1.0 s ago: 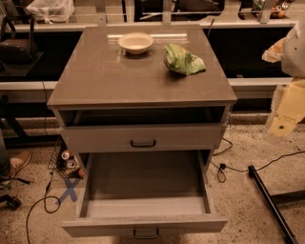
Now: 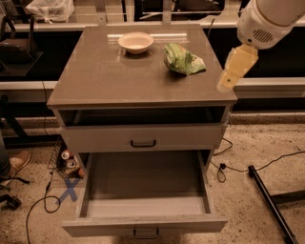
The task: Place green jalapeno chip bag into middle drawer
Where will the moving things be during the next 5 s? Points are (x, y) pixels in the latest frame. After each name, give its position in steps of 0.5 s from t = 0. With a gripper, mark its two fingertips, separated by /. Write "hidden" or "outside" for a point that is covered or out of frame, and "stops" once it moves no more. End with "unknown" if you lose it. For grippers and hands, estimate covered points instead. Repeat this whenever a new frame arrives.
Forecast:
green jalapeno chip bag: (183, 60) (183, 60) (183, 60) (183, 59) (183, 59) (181, 58) (178, 59) (192, 63) (225, 71) (228, 74) (235, 83)
robot gripper with yellow fingers: (223, 90)/(238, 26) (202, 82)/(217, 29) (182, 74)/(197, 32) (175, 71)/(188, 36) (168, 68)/(180, 40) (164, 63)/(173, 44) (167, 52)/(170, 49) (189, 49)/(191, 46) (225, 52)/(227, 48) (227, 55)/(230, 51) (233, 61)/(236, 57)

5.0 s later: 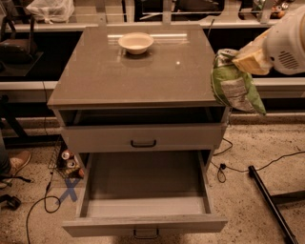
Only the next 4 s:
green jalapeno chip bag: (235, 83) (231, 111) (230, 129) (208, 149) (185, 169) (165, 186) (147, 195) (141, 202) (142, 205)
robot gripper with yellow fingers: (233, 61)/(236, 57) (233, 97)/(235, 91) (229, 116)/(231, 111) (206, 138)/(208, 133) (182, 159)/(184, 155) (160, 177)/(162, 173) (141, 186)/(143, 183) (128, 194)/(132, 188) (117, 205)/(135, 182)

